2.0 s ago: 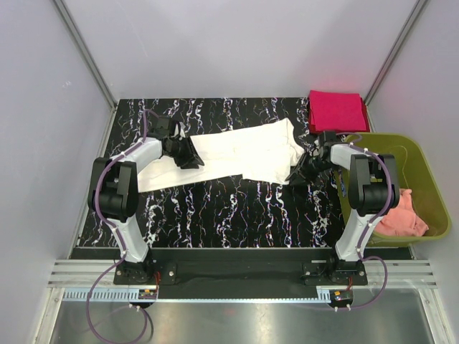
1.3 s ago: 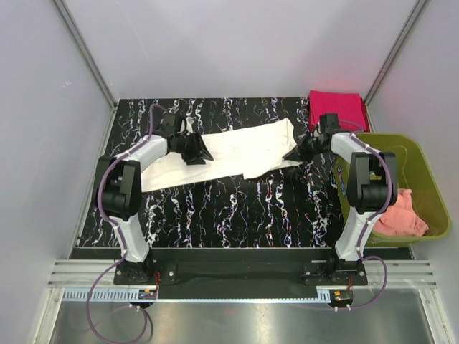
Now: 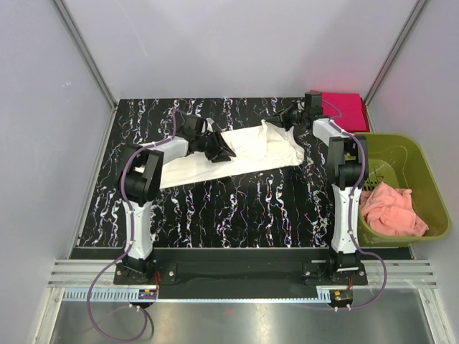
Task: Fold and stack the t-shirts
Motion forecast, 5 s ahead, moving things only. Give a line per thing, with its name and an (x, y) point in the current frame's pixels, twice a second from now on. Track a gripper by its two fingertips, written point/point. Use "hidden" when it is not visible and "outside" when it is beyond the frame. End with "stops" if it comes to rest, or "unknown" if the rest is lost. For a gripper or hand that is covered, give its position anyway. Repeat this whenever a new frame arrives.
robot's left gripper: (231, 159)/(235, 155) (238, 152)/(241, 149) (235, 150)/(237, 147) (241, 145)/(245, 142) (251, 161)/(258, 157) (253, 158)/(260, 153) (252, 157)/(252, 157) (240, 157)/(241, 156) (238, 160)/(243, 155) (235, 148)/(240, 144) (249, 146)/(252, 143)
robot's right gripper: (265, 120)/(265, 120) (263, 118)/(263, 118) (269, 125)/(269, 125) (273, 131)/(273, 131) (273, 132)/(273, 132) (273, 133)/(273, 133) (275, 137)/(275, 137) (280, 141)/(280, 141) (284, 146)/(284, 146) (282, 139)/(286, 142) (259, 136)/(259, 136)

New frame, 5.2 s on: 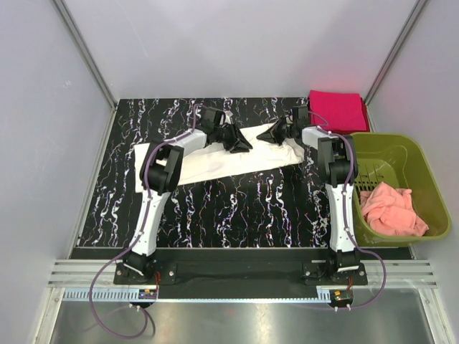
white t-shirt: (219, 155) (218, 154) (217, 154) (217, 154) (218, 153) (220, 148) (222, 145) (223, 147) (229, 158) (235, 171) (230, 171)
robot's left gripper: (248, 150)/(251, 147) (244, 149)/(249, 146) (235, 129)/(243, 125) (185, 159)/(198, 157) (170, 163)/(184, 161) (173, 170)/(189, 168) (176, 171)/(185, 169) (175, 177)/(186, 174) (216, 208)/(228, 207) (238, 205)/(252, 207) (193, 177)/(209, 176)
robot's right gripper: (258, 138)/(258, 138) (264, 136)/(264, 136) (274, 130)/(277, 134) (264, 129)/(276, 142) (256, 138)/(269, 150) (254, 124)/(272, 129) (254, 108)/(272, 115) (258, 141)/(277, 147) (262, 137)/(282, 144) (262, 128)/(282, 134) (255, 131)/(272, 136)

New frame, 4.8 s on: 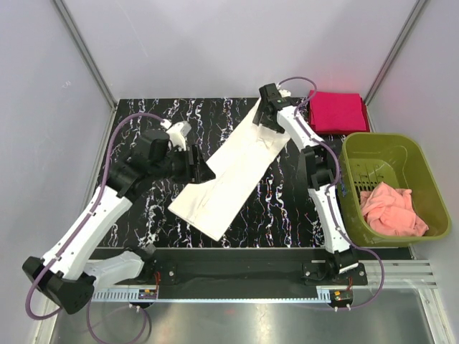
white t-shirt: (235, 171) (217, 173) (213, 171) (213, 171) (228, 177) (246, 188) (246, 188) (246, 187) (245, 181) stops
robot's left gripper: (200, 175)/(215, 175) (181, 180)/(198, 178) (188, 185)/(205, 182) (201, 190)/(219, 189) (221, 200)/(238, 199) (241, 202)/(258, 200) (224, 149)/(226, 149) (224, 146)/(224, 146) (225, 133)/(226, 132) (199, 114)/(211, 109) (208, 217)/(220, 215)
robot's right gripper: (259, 126)/(277, 132) (229, 135)/(246, 136) (231, 117)/(251, 119) (251, 135)/(272, 139) (268, 128)/(287, 135) (254, 123)/(272, 127) (251, 130)/(251, 130) (246, 137)/(246, 137) (246, 131)/(246, 131) (260, 118)/(273, 124) (272, 190)/(285, 197)

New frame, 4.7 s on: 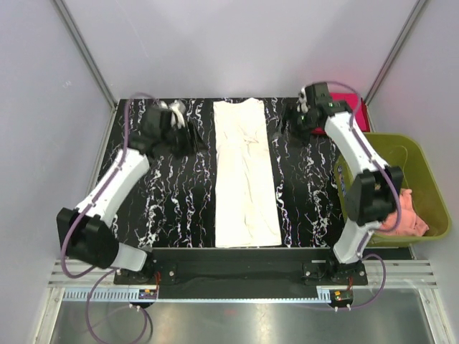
white t-shirt: (245, 177) (245, 177) (245, 177) (245, 177) (245, 178) (244, 180) (243, 174) (241, 156) (241, 153) (242, 149) (242, 148)
robot's left gripper: (197, 153)/(209, 150) (208, 227)/(218, 224) (209, 234)/(218, 231) (214, 239)/(223, 235) (219, 240)/(224, 238) (220, 248)/(220, 248) (225, 211)/(225, 211) (222, 171)/(222, 171) (219, 165)/(219, 165) (222, 158)/(222, 158) (222, 153)/(222, 153)
robot's right gripper: (271, 139)/(286, 146) (274, 220)/(284, 226) (277, 231)/(285, 235) (277, 236)/(285, 242) (275, 236)/(281, 240) (279, 243)/(279, 243) (274, 217)/(274, 217) (267, 165)/(267, 165) (266, 159)/(266, 159) (266, 151)/(266, 151) (266, 151)/(266, 151)

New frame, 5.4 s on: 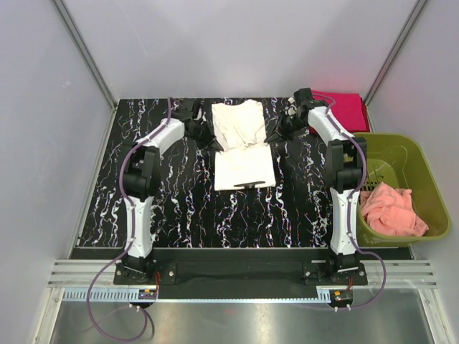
white t-shirt: (242, 146) (242, 146) (242, 146) (242, 146) (242, 145) (242, 145) (244, 147) (243, 149) (242, 159) (241, 177) (241, 177)
robot's left gripper: (222, 149)/(222, 149) (209, 147)/(218, 142) (234, 156)/(236, 155) (233, 153)/(234, 152) (226, 144)/(228, 143) (231, 144)/(233, 143) (228, 181)/(229, 180) (229, 178)/(233, 176) (226, 197)/(228, 196) (224, 213)/(231, 211) (230, 176)/(232, 175)
robot's right gripper: (266, 143)/(266, 143) (268, 140)/(275, 145) (253, 159)/(253, 159) (252, 153)/(252, 153) (262, 142)/(262, 142) (259, 148)/(261, 149) (262, 184)/(262, 184) (264, 173)/(264, 173) (273, 195)/(273, 195) (276, 194)/(276, 194) (247, 165)/(247, 165)

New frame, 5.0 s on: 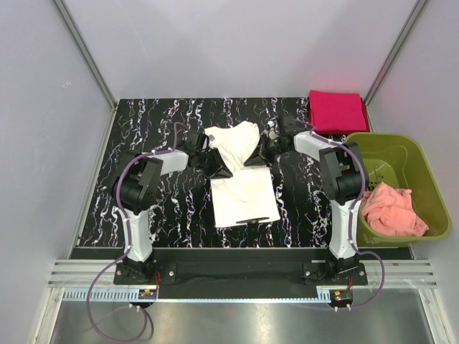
white t-shirt: (241, 177) (241, 177) (241, 177) (241, 177) (241, 177) (241, 177) (241, 177) (240, 182) (238, 189) (237, 202) (234, 188)
robot's left gripper: (230, 176)/(232, 175) (227, 175)/(229, 174) (216, 176)/(223, 173) (203, 210)/(214, 204) (209, 225)/(216, 217) (215, 229)/(222, 219) (219, 228)/(221, 224) (220, 226)/(220, 226) (212, 237)/(212, 237) (211, 253)/(211, 253) (200, 209)/(200, 209)
robot's right gripper: (245, 165)/(245, 165) (244, 172)/(244, 172) (256, 170)/(256, 170) (269, 187)/(284, 195) (274, 211)/(286, 219) (274, 213)/(286, 222) (273, 216)/(282, 224) (276, 217)/(276, 217) (273, 232)/(273, 232) (275, 248)/(275, 248) (269, 212)/(269, 212)

